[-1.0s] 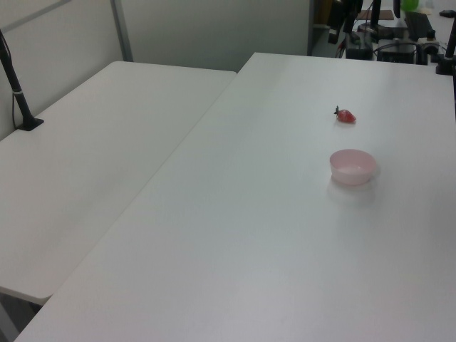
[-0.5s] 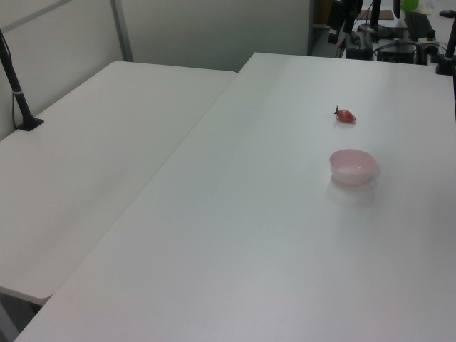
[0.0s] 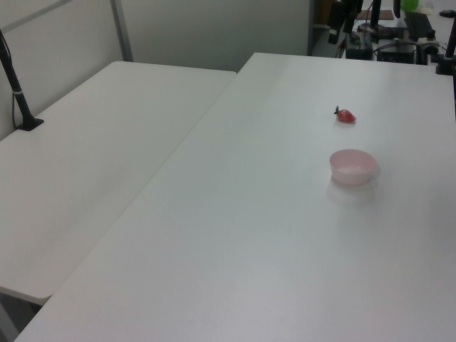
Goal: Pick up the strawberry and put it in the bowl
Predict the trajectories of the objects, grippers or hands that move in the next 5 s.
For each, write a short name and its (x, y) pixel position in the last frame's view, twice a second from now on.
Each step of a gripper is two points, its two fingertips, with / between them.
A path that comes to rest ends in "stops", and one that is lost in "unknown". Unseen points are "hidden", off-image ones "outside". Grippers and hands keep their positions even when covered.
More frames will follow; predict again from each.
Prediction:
red strawberry: (346, 116) (346, 116) (346, 116) (346, 116) (346, 116) (345, 118) (341, 120) (341, 120) (341, 120) (338, 121) (330, 116)
gripper: (346, 34)/(333, 44) (355, 38)/(348, 50) (363, 65)/(354, 79) (361, 95)/(355, 106) (353, 109)/(347, 119) (346, 117)/(341, 125) (339, 111)/(333, 119) (343, 107)/(340, 117) (346, 113)/(345, 125) (341, 120)/(341, 127) (333, 115)/(333, 122)

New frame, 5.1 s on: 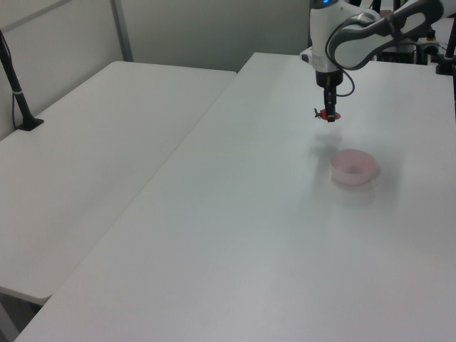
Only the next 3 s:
red strawberry: (328, 115) (334, 137) (349, 148) (355, 158) (352, 167) stops
gripper: (332, 115)/(332, 122) (337, 136)/(339, 144) (352, 145)/(355, 154) (361, 150)/(365, 161) (347, 125)/(351, 144) (349, 70)/(337, 87) (354, 38)/(338, 48)

